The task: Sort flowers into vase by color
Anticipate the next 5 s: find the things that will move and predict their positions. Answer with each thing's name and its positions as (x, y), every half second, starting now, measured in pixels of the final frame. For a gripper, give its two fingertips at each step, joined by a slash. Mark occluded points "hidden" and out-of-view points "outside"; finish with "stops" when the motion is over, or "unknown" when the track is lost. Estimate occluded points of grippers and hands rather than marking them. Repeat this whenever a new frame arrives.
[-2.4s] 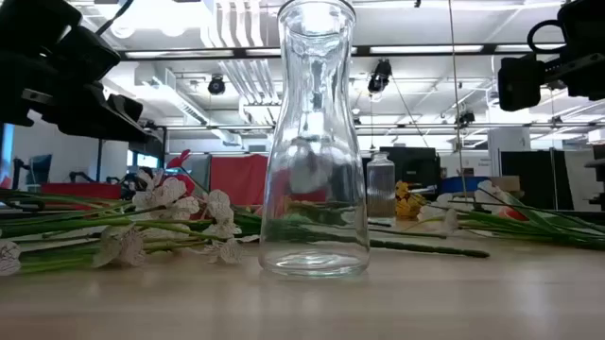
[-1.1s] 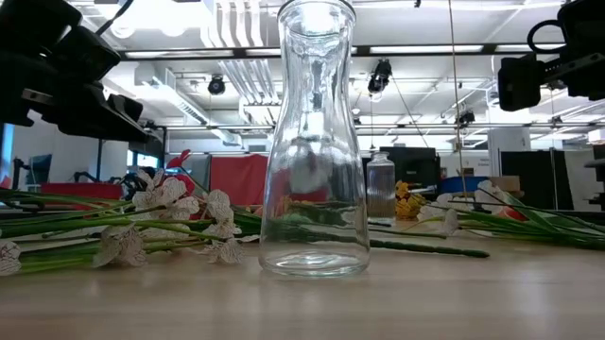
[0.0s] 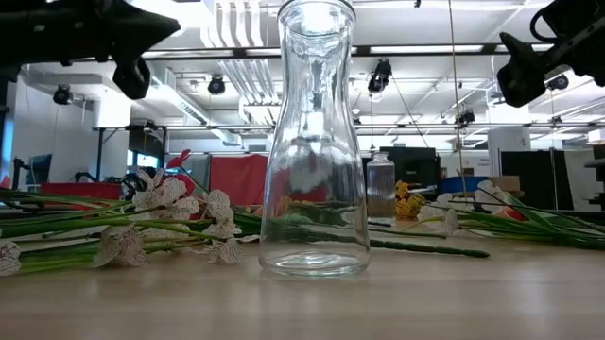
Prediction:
robot's left gripper: (180, 27)/(180, 27) (194, 28)/(194, 28) (208, 25)/(208, 25) (213, 49)/(213, 49) (213, 58)/(213, 58) (209, 44)/(209, 44) (198, 36)/(198, 36) (174, 27)/(174, 27) (165, 25)/(165, 25) stops
robot's right gripper: outside/(502, 45) outside/(492, 37) (454, 47)/(451, 85) (447, 99)/(475, 112) (450, 113)/(479, 116) (456, 144)/(477, 144) (451, 174)/(466, 170) (446, 195)/(462, 193) (445, 201)/(460, 201) (451, 209)/(467, 209) (455, 218)/(468, 218)

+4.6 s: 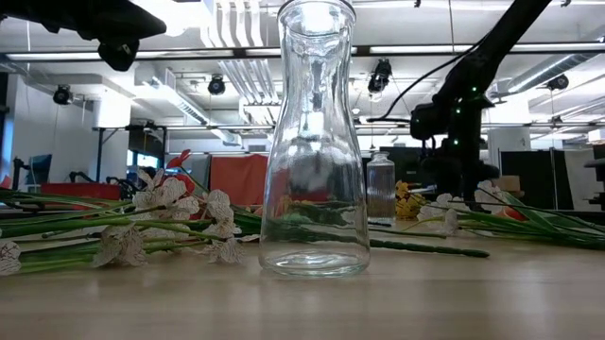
yellow flower bunch: (412, 203) (414, 203) (414, 203) (401, 130) (389, 57) (384, 63) (379, 73) (377, 81) (378, 114) (381, 124) (385, 127)
robot's left gripper: (164, 29)/(164, 29) (164, 28)/(164, 28) (164, 29)/(164, 29) (169, 39)/(169, 39) (171, 37)/(171, 37) (172, 36)/(172, 36) (172, 36)/(172, 36) (171, 36)/(171, 36) (171, 36)/(171, 36) (171, 60)/(171, 60) (148, 139)/(152, 136)
robot's right gripper: (452, 212)/(468, 212) (456, 218)/(467, 218) (452, 216)/(456, 216) (426, 164)/(428, 164) (387, 65)/(388, 67) (377, 63)/(378, 65) (375, 85)/(376, 86) (371, 94)/(372, 95) (368, 103)/(373, 109) (378, 115)/(388, 127) (407, 131)/(420, 145)

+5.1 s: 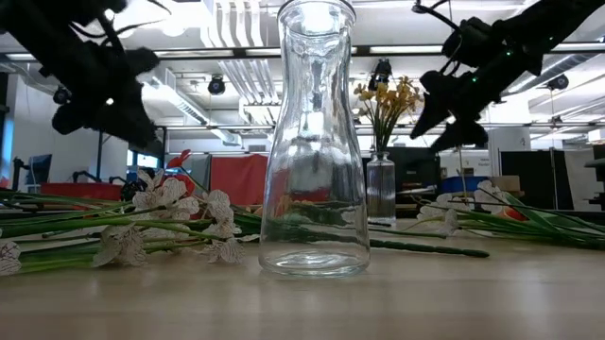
red flower bunch: (156, 208) (156, 208) (156, 208) (158, 206) (163, 203) (175, 170) (216, 17) (237, 6) hidden hidden hidden
robot's left gripper: (144, 147)/(151, 142) (110, 185)/(134, 185) (101, 209)/(127, 214) (108, 224)/(124, 228) (120, 221)/(120, 221) (149, 181)/(149, 181) (210, 33)/(210, 33) outside outside outside outside
robot's right gripper: (414, 136)/(429, 151) (426, 144)/(441, 160) (426, 140)/(440, 158) (426, 138)/(439, 155) (426, 136)/(439, 155) (410, 104)/(416, 129) outside/(374, 29) outside outside outside outside

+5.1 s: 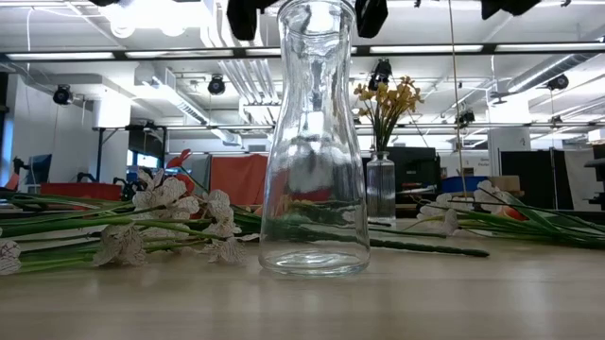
red flower bunch: hidden hidden hidden (316, 21) (315, 47) (315, 72) stops
robot's left gripper: outside outside (202, 22)/outside (163, 27)/outside (83, 85)/(43, 10) outside outside outside outside outside outside

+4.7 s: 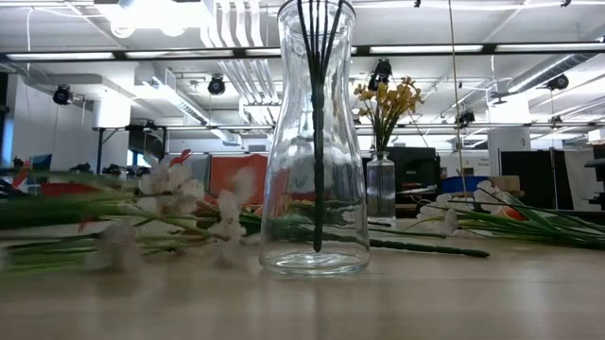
white flower bunch: (112, 216) hidden hidden hidden hidden hidden hidden hidden hidden (346, 8) (368, 26)
robot's right gripper: outside outside outside outside outside outside outside outside outside outside (358, 23)/(358, 23)

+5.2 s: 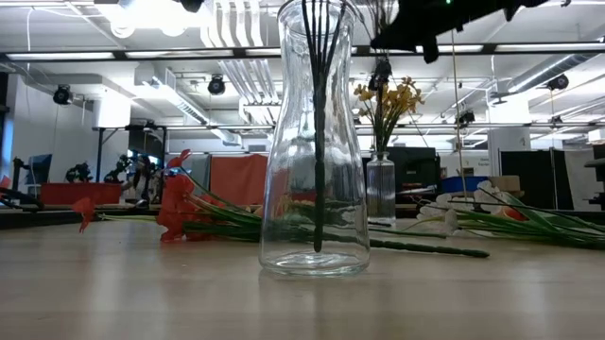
white flower bunch: (382, 38) (387, 43) (386, 43) (386, 45) (386, 54) (387, 59) stops
robot's left gripper: outside outside (259, 29)/(256, 16) (281, 59)/(279, 50) (303, 88)/(303, 82) (305, 88)/(305, 82) (306, 89)/(308, 81) (340, 123)/(347, 116) (362, 142)/(372, 136) (371, 147)/(386, 139) (377, 156)/(395, 145)
robot's right gripper: (374, 46)/(374, 46) (379, 47)/(379, 47) (380, 51)/(380, 51) (380, 53)/(380, 53) (380, 59)/(380, 59) (381, 63)/(381, 63) stops

